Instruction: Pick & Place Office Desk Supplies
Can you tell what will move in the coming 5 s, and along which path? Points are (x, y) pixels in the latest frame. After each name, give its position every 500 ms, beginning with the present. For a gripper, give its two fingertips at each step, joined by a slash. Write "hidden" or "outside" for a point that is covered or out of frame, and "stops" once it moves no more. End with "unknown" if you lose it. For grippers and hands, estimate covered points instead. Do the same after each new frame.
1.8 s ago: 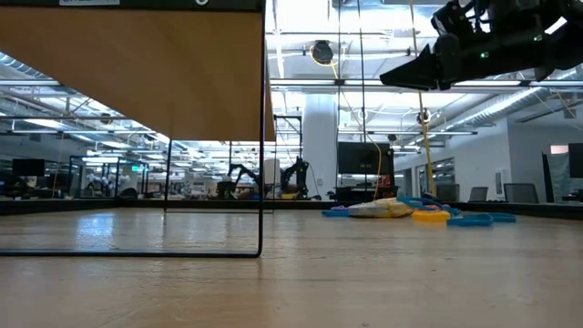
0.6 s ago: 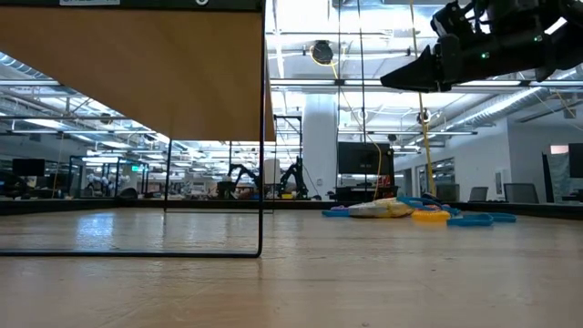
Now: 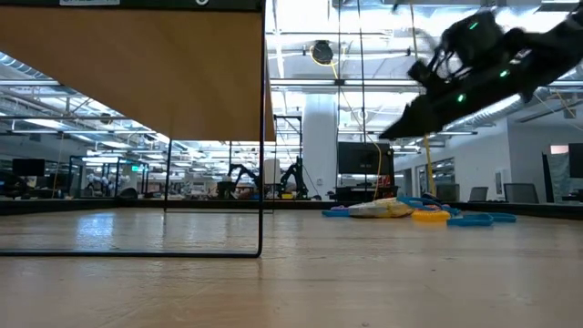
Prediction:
yellow correction tape dispenser: (394, 204) (394, 204) (393, 204) (393, 204) (391, 197) (385, 160) (372, 141) (356, 110) (346, 57) (341, 43) (337, 58)
robot's left gripper: (218, 46)/(226, 21) (217, 50)/(226, 26) (217, 51)/(226, 28) (217, 51)/(226, 28) (217, 51)/(226, 28) (217, 51)/(226, 28) (216, 51)/(226, 28) (216, 51)/(226, 28) (238, 9)/outside (294, 12)/outside (315, 34)/(326, 5)
robot's right gripper: (380, 140)/(384, 139) (389, 190)/(396, 186) (401, 210)/(406, 208) (397, 208)/(401, 208) (401, 208)/(404, 207) (389, 162)/(394, 163) (377, 142)/(378, 147) (362, 116)/(360, 123) (351, 63)/(346, 71) (339, 62)/(337, 63) (339, 72)/(340, 69)

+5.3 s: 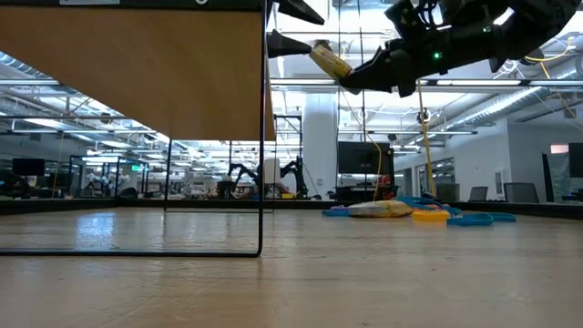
yellow correction tape dispenser: (334, 67) (332, 56) (332, 46) (329, 50) (316, 51) (296, 49) (276, 47) hidden hidden hidden hidden
robot's left gripper: (313, 40)/(324, 12) (312, 41)/(324, 14) (319, 48)/(331, 21) (322, 40)/(330, 23) (323, 36)/(325, 32) outside (264, 16)/(266, 12) (232, 22)/(234, 17) (223, 52)/(225, 47) (229, 63)/(232, 55) (228, 64)/(232, 56)
robot's right gripper: (342, 82)/(343, 80) (339, 70)/(339, 67) (338, 57)/(339, 54) (337, 59)/(339, 56) (336, 64)/(340, 64) (360, 83)/(362, 82) (370, 96)/(373, 93) (374, 107)/(377, 103) stops

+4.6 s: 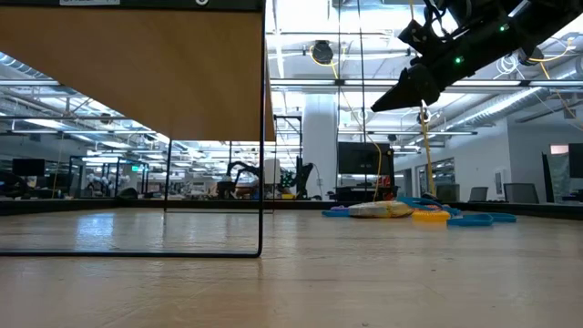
robot's left gripper: (229, 63)/(232, 55) (228, 65)/(232, 56) (228, 65)/(232, 57) (228, 65)/(232, 57) (231, 62)/(235, 53) (237, 47)/(240, 36) (228, 60)/(239, 28) (206, 30)/(213, 2) (216, 45)/(224, 20) (220, 57)/(230, 33) (220, 58)/(230, 32)
robot's right gripper: (374, 108)/(378, 105) (374, 108)/(378, 105) (374, 108)/(378, 105) (374, 109)/(378, 106) (374, 109)/(378, 106) (374, 109)/(378, 106) (374, 109)/(378, 106) (368, 120)/(368, 123) (382, 200)/(378, 197) (396, 216)/(392, 213) (388, 206)/(387, 205)

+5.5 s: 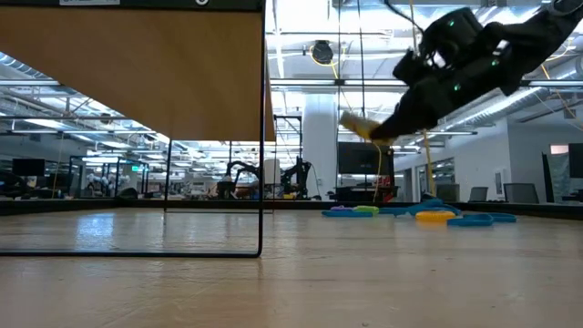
yellow correction tape dispenser: (367, 128) (359, 91) (353, 46) (353, 47) (352, 43) (331, 46) hidden hidden hidden hidden hidden
robot's left gripper: (226, 55)/(234, 26) (256, 17)/outside (308, 22)/outside (336, 40)/(354, 11) (341, 35)/(351, 16) (321, 31)/(325, 24) (273, 10)/(275, 3) (226, 43)/(229, 37) (222, 56)/(225, 49) (218, 69)/(231, 45) (197, 30)/outside
robot's right gripper: (371, 133)/(371, 135) (363, 98)/(361, 101) (355, 58)/(353, 57) (356, 55)/(358, 50) (356, 51)/(358, 47) (363, 66)/(370, 64) (377, 73)/(382, 70) (377, 75)/(382, 72) (377, 75)/(382, 72) (377, 75)/(382, 73) (390, 99)/(401, 97)

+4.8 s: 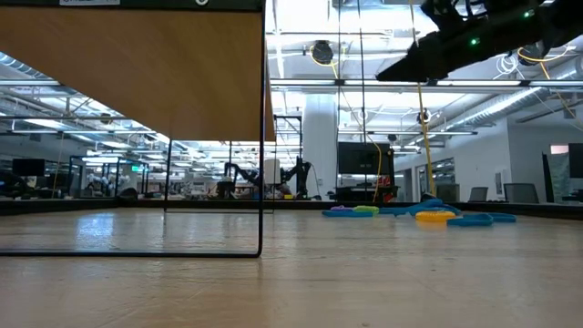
blue rubber band: (453, 211) (453, 211) (453, 211) (453, 211) (453, 211) (453, 211) (450, 211) (443, 209) (414, 195) (386, 143) (360, 72)
robot's left gripper: (206, 48)/(218, 20) (197, 30)/(206, 0) (203, 40)/(214, 14) (204, 42)/(216, 17) (203, 47)/(215, 22) (203, 47)/(215, 22) (203, 47)/(215, 22) (206, 44)/(216, 18) (206, 44)/(216, 18) (206, 44)/(216, 18) (241, 43)/(249, 14)
robot's right gripper: (379, 79)/(386, 77) (414, 139)/(430, 138) (435, 188)/(453, 186) (453, 207)/(471, 204) (455, 205)/(466, 203) (453, 209)/(462, 207) (458, 210)/(461, 209) (447, 212)/(447, 212) (421, 185)/(421, 185) (385, 140)/(385, 140) (358, 59)/(358, 59)

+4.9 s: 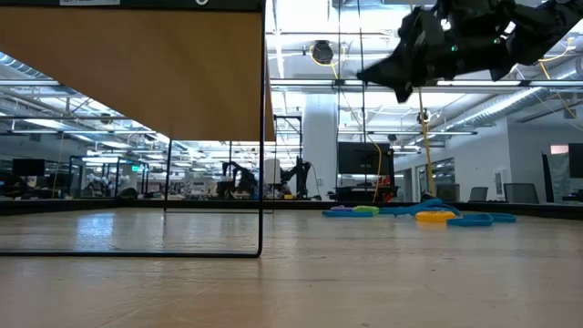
blue rubber band: (360, 78) (359, 48) (358, 18) hidden hidden (347, 3) hidden hidden hidden hidden hidden
robot's left gripper: (230, 45)/(239, 19) (273, 10)/outside outside outside outside outside outside outside outside outside (224, 17)/(225, 13)
robot's right gripper: (359, 73)/(359, 73) (366, 8)/(366, 8) outside outside outside outside outside outside outside/(354, 3) (367, 7)/(359, 18) (367, 12)/(359, 23)

